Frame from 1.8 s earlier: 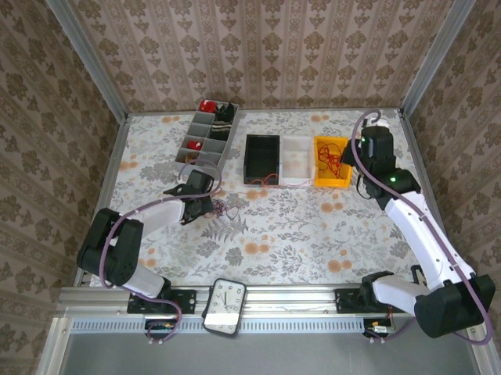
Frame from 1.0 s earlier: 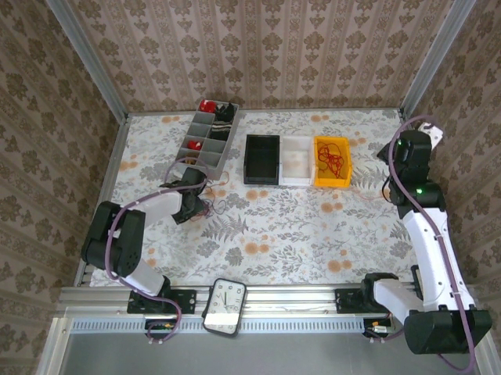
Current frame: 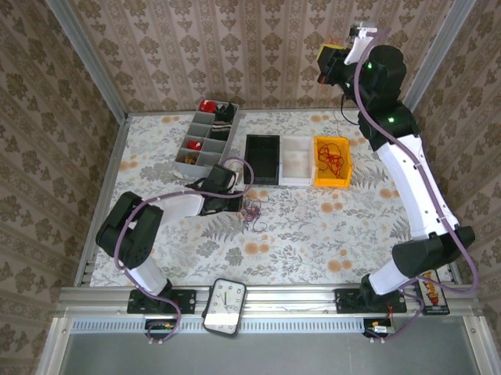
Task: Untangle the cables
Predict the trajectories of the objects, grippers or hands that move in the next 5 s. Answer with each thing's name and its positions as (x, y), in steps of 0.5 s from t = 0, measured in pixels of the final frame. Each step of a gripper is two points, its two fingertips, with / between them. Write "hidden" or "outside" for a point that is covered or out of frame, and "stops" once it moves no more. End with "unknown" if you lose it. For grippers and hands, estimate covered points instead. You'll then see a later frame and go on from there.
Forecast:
orange cable: (339, 105) (342, 101) (345, 106) (351, 139) (356, 171) (333, 184) (310, 174) (309, 170) (307, 173) stops
robot's right gripper: (323, 47)/(323, 47) (327, 16)/(328, 15) (339, 7)/(340, 7) (381, 21)/(382, 21) (380, 117)/(381, 117) (298, 144)/(299, 144) (275, 119)/(276, 119) (289, 137)/(289, 137) (293, 139)/(304, 140) (305, 179)/(317, 179) (309, 197)/(321, 197)

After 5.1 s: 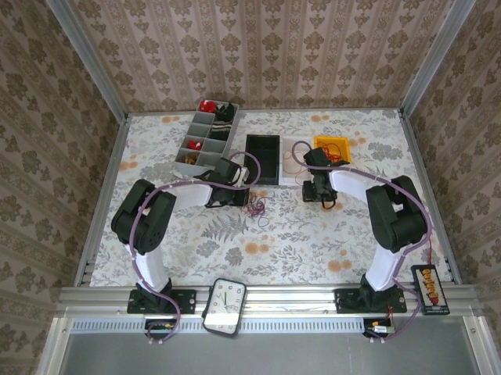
orange cable: (305, 173) (304, 172) (292, 162) (294, 152) (296, 156) stops
purple cable: (257, 206) (257, 206) (257, 206) (257, 206) (257, 206) (257, 206) (258, 210) (258, 214) (261, 212) (270, 203) (273, 203)
purple cable: (259, 212) (259, 212) (259, 212) (259, 212) (259, 212) (259, 212) (260, 216) (262, 221) (265, 219) (278, 205) (282, 204)
robot's left gripper: (246, 199)/(246, 199) (246, 199)/(246, 199) (246, 199)/(246, 199) (246, 199)/(246, 199) (245, 199)/(245, 199) (245, 199)/(245, 199) (245, 200)/(245, 200) (249, 203)/(249, 203) (249, 203)/(249, 203) (243, 202)/(244, 202) (235, 202)/(240, 202)
robot's right gripper: (308, 197)/(320, 197) (308, 193)/(309, 193) (296, 174)/(296, 174) (298, 147)/(298, 147) (301, 160)/(302, 160) (296, 147)/(306, 149) (260, 195)/(268, 191) (259, 206)/(266, 202) (266, 205)/(266, 205) (309, 195)/(310, 195) (332, 196)/(332, 196)

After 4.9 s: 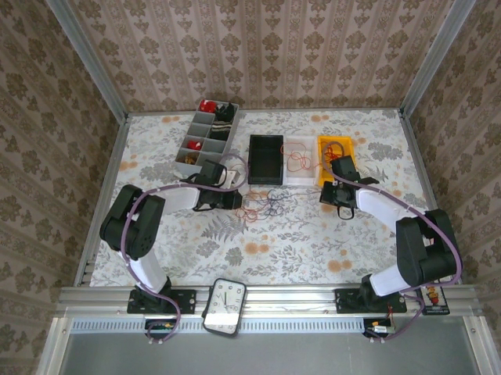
orange cable: (252, 209) (264, 207) (268, 209) (268, 209) (223, 159) (235, 147) (264, 148) (287, 155) (300, 161) stops
purple cable: (271, 203) (283, 201) (287, 203) (287, 203) (287, 207) (288, 207) stops
purple cable: (279, 205) (292, 203) (291, 208) (291, 208) (285, 212) (286, 213) stops
robot's left gripper: (238, 202)/(240, 202) (231, 201)/(235, 201) (231, 200)/(239, 200) (234, 192)/(236, 192) (217, 159)/(217, 159) (186, 98)/(186, 98) (249, 92)/(249, 93) (284, 104)/(284, 104) (303, 137)/(303, 137) (281, 141)/(296, 146) (271, 184)/(282, 191)
robot's right gripper: (329, 196)/(330, 196) (351, 200)/(351, 201) (328, 194)/(339, 196) (296, 188)/(308, 186) (287, 209)/(296, 207) (292, 210)/(298, 209) (299, 174)/(311, 173) (331, 160)/(343, 163) (331, 162)/(344, 165) (327, 167)/(339, 170) (317, 176)/(329, 178)

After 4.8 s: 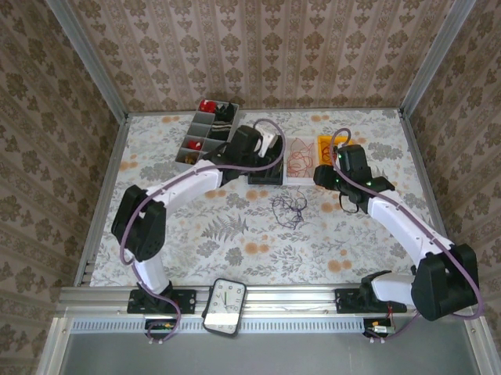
purple cable: (290, 206) (291, 207) (291, 207) (292, 207) (289, 207) (275, 195) (251, 166) (241, 148) (252, 153) (263, 159) (261, 162)
purple cable: (289, 213) (289, 213) (290, 213) (290, 214) (289, 214) (293, 213) (302, 212) (306, 210) (307, 210) (307, 209) (309, 186)
robot's left gripper: (265, 158)/(278, 164) (280, 197)/(288, 204) (282, 189)/(290, 196) (284, 190)/(291, 197) (288, 198)/(288, 198) (278, 186)/(278, 186) (237, 156)/(237, 156) (231, 122)/(232, 122) (259, 146)/(259, 146) (247, 139)/(263, 138) (208, 158)/(225, 152)
robot's right gripper: (319, 173)/(331, 175) (317, 179)/(329, 181) (316, 181)/(328, 183) (317, 183)/(328, 186) (313, 189)/(325, 191) (295, 208)/(300, 207) (315, 210)/(315, 210) (318, 209)/(318, 209) (318, 208)/(319, 208) (317, 206)/(318, 206) (307, 180)/(307, 180)

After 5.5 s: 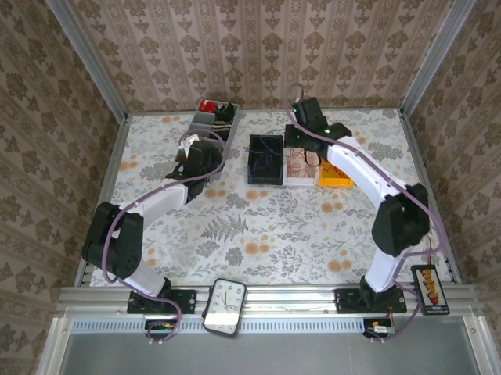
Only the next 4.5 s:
purple cable: (270, 146) (269, 152) (268, 157) (267, 161) stops
robot's left gripper: (197, 162)/(214, 154) (195, 163)/(212, 156) (196, 165)/(213, 158) (195, 164)/(213, 157) (170, 164)/(198, 157) (141, 183)/(171, 179) (139, 194)/(166, 188) (144, 184)/(171, 181) (145, 178)/(172, 175) (145, 178)/(172, 175)
robot's right gripper: (292, 135)/(293, 135) (271, 145)/(271, 145) (264, 156)/(265, 156) (261, 141)/(272, 138) (327, 149)/(356, 153) (342, 177)/(371, 181) (341, 171)/(368, 174) stops

